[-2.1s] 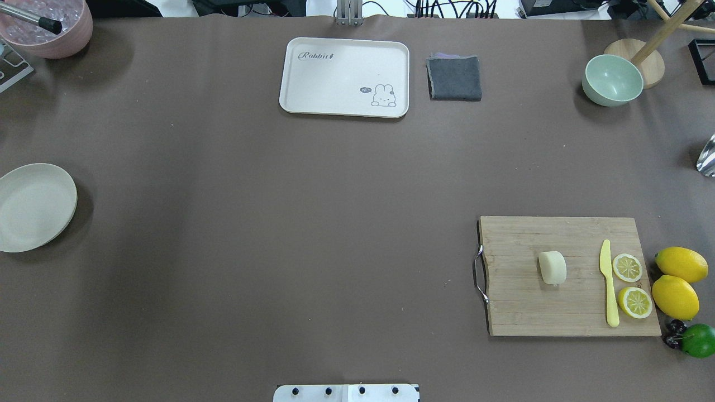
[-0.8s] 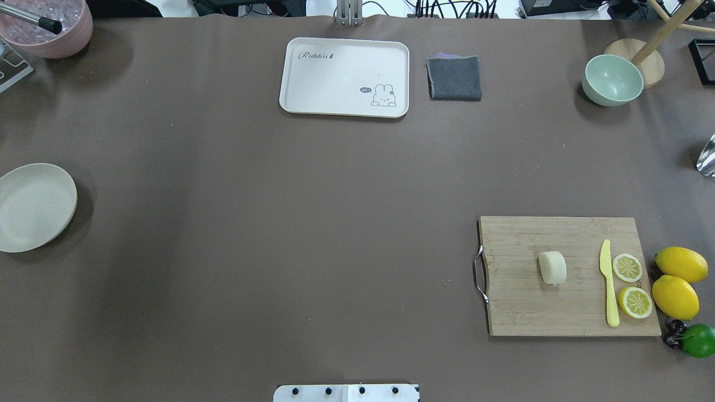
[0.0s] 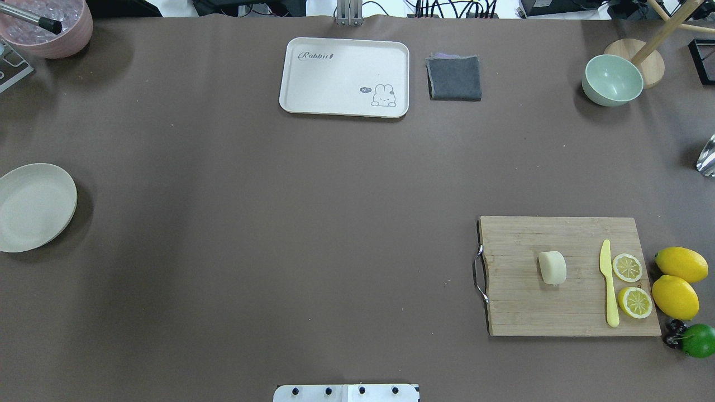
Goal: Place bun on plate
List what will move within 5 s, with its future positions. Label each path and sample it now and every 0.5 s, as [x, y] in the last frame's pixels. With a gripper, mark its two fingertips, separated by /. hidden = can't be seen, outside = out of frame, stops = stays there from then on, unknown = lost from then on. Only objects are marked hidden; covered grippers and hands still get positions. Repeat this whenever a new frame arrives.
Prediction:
round white plate: [28, 208] [28, 208] [28, 208] [28, 208] [28, 208] [28, 208] [28, 208] [28, 208] [27, 208] [25, 208] [50, 204]
robot's left gripper: outside outside outside outside outside outside outside outside outside outside outside/[1, 197]

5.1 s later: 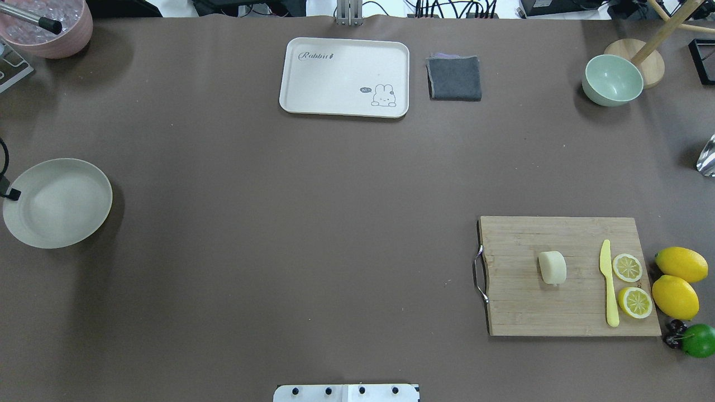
round white plate: [58, 203] [117, 182] [242, 197] [324, 218] [340, 226] [347, 227] stops
small white bun: [552, 267] [552, 267] [552, 267] [552, 267] [552, 267] [552, 267] [552, 266] [553, 265] [510, 245] [413, 226] [368, 229]
robot's left gripper: [7, 194]/[10, 194] [61, 180]/[63, 180] [193, 207]/[194, 207] [278, 230]/[280, 229] [293, 238]/[295, 237] [300, 239]/[305, 237] [289, 241]/[316, 230] [281, 230]/[314, 217] [232, 196]/[266, 181] [143, 176]/[178, 165] [86, 164]/[122, 155]
robot's right gripper: [713, 190]/outside [675, 180]/[707, 175] [588, 199]/[623, 198] [544, 230]/[580, 230] [530, 257]/[566, 256] [528, 262]/[562, 260] [528, 265]/[557, 262] [535, 264]/[542, 263] [489, 234]/[495, 234] [402, 224]/[407, 224] [360, 228]/[364, 228]

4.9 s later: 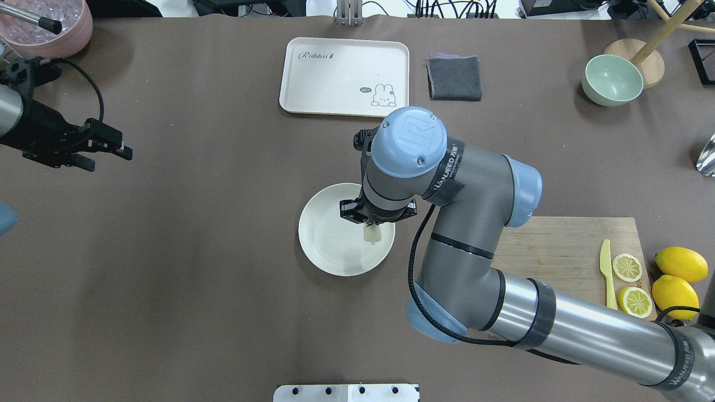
small white bun: [372, 227] [358, 236] [348, 237] [339, 235] stops
robot's left gripper: [96, 166]/[132, 156] [81, 162]/[118, 153] [81, 163]/[118, 153] [81, 163]/[117, 153] [80, 163]/[117, 154] [80, 163]/[118, 154] [65, 157]/[105, 150] outside/[14, 138] outside outside outside
robot's right gripper: [366, 225]/[370, 225] [353, 235]/[356, 235] [343, 235]/[348, 234] [330, 233]/[359, 231] [328, 232]/[362, 231] [328, 222]/[370, 221] [413, 195]/[456, 193] [538, 168]/[578, 156] [645, 163]/[681, 146] outside outside

